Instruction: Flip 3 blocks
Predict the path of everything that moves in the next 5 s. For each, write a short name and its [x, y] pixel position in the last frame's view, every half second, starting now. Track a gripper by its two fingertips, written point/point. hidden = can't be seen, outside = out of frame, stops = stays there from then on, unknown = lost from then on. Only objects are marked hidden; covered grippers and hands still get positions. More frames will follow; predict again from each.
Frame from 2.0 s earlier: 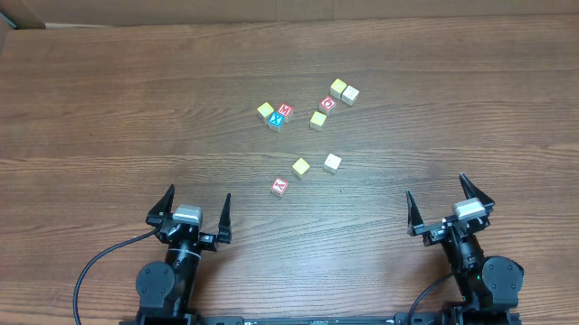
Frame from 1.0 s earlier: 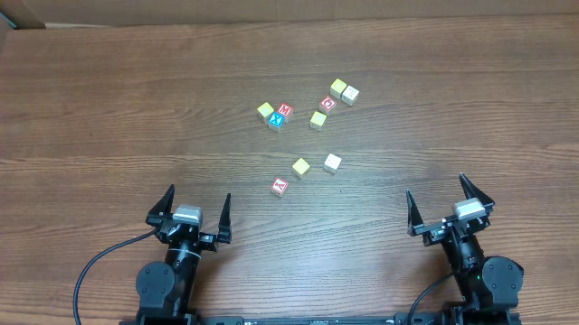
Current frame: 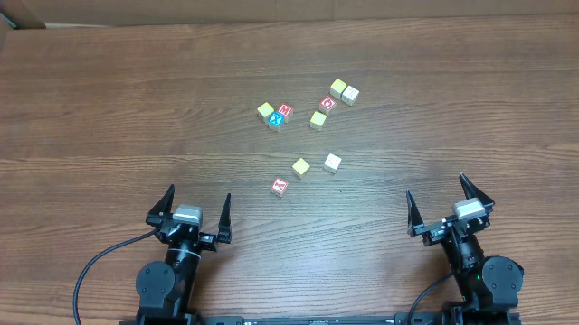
robot's left gripper: [177, 187]/[225, 195] [177, 187]/[225, 195] [177, 187]/[225, 195] [180, 189]/[226, 194] [190, 188]/[235, 197] [216, 166]/[258, 171] [232, 166]/[272, 166] [249, 186]/[275, 189] [263, 178]/[290, 189] [272, 184]/[283, 190] [275, 183]/[278, 184]
robot's right gripper: [409, 191]/[459, 176] [409, 191]/[459, 176] [409, 191]/[459, 176] [403, 193]/[453, 172] [394, 196]/[437, 169] [368, 173]/[398, 167] [353, 192]/[387, 198] [354, 193]/[388, 199] [356, 199]/[390, 207] stops

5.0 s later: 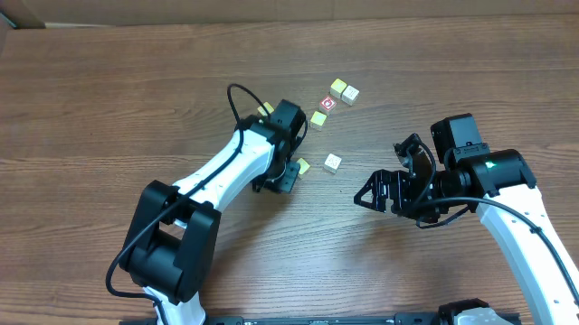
robot's left gripper: [275, 183]/[278, 184] [275, 182]/[279, 183] [296, 231]/[300, 231] [295, 236]/[303, 236] [296, 235]/[306, 236] [292, 208]/[317, 210] [289, 172]/[314, 173] [294, 172]/[308, 165] stops
robot's right gripper: [356, 201]/[391, 209] [356, 202]/[391, 210] [358, 204]/[394, 212] [358, 205]/[394, 214] [358, 205]/[394, 214] [358, 205]/[394, 213] [358, 206]/[394, 214] [359, 208]/[395, 216] stops

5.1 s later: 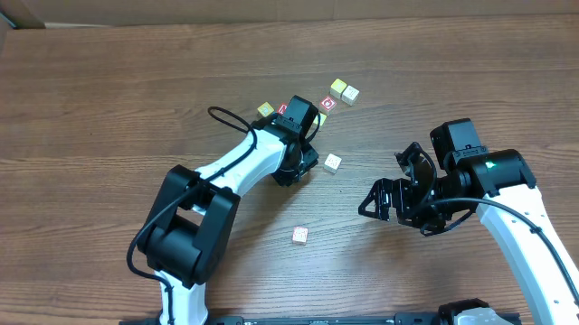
yellow-topped block: hidden [289, 165] hidden hidden hidden hidden hidden [286, 228] [286, 233] stops
robot's left gripper: [296, 175]/[308, 165] [287, 164]/[291, 161] [268, 157]/[274, 156] [261, 206]/[267, 206] [278, 236]/[284, 237] [280, 229]/[291, 231] [279, 226]/[294, 227] [284, 207]/[288, 207] [290, 215]/[290, 215] [293, 218]/[294, 218] [296, 219]/[296, 219]

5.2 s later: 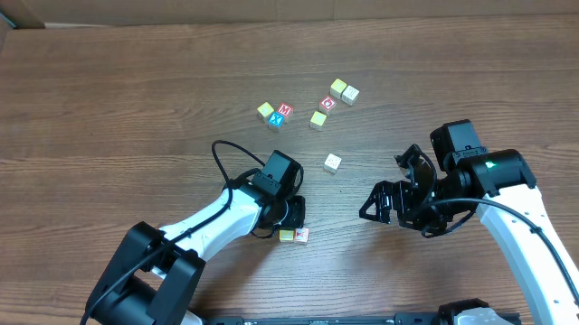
white block: [332, 163] [332, 163] hidden hidden hidden hidden [292, 163] hidden hidden hidden hidden
robot's left gripper: [297, 219]/[297, 219] [304, 176]/[328, 179] [315, 148]/[343, 157] [319, 155]/[340, 164] [325, 160]/[334, 165] [326, 159]/[331, 161] [297, 161]/[303, 163] [287, 182]/[293, 184] [268, 229]/[273, 229] [268, 239]/[273, 239] [267, 232]/[275, 232]

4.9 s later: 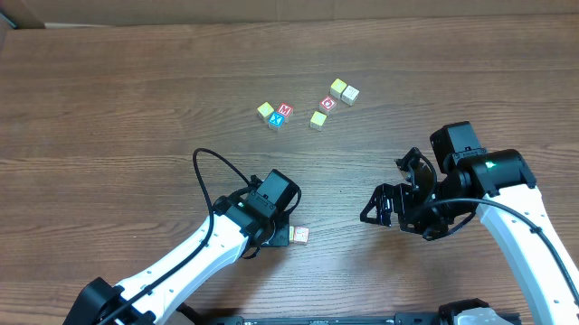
robot's left gripper: [268, 232]/[275, 232] [266, 228]/[278, 228] [268, 228]/[278, 227] [272, 227]/[278, 227] [256, 227]/[256, 227] [252, 235]/[252, 235] [260, 233]/[261, 233] [257, 231]/[266, 231] [247, 235]/[255, 234] [251, 236]/[251, 235] [253, 236]/[253, 236]
robot's right gripper: [362, 219]/[400, 227] [362, 219]/[400, 227] [362, 219]/[400, 227] [362, 220]/[400, 228] [363, 221]/[399, 228] [365, 223]/[399, 230] [365, 223]/[399, 230] [365, 224]/[399, 230] [377, 226]/[381, 227] [344, 242]/[345, 242] [335, 234]/[336, 234]

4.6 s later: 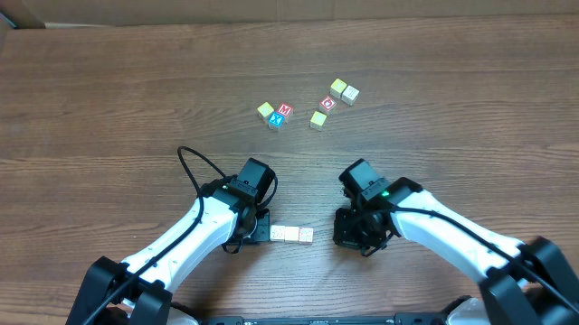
robot's left gripper: [249, 236]/[253, 236] [253, 236]/[254, 236] [253, 237]/[256, 237] [258, 231]/[258, 231] [261, 229]/[261, 229] [266, 234]/[266, 234] [270, 233]/[270, 233] [271, 230]/[271, 230] [271, 228]/[271, 228] [275, 220]/[275, 220] [275, 220]/[275, 220]
robot's right gripper: [341, 243]/[341, 243] [333, 232]/[333, 232] [323, 233]/[324, 233] [316, 236]/[316, 236] [315, 236]/[316, 236] [315, 237]/[315, 237] [316, 237]/[316, 237] [316, 237]/[316, 237] [315, 239]/[315, 239] [313, 244]/[313, 244] [312, 245]/[312, 245]

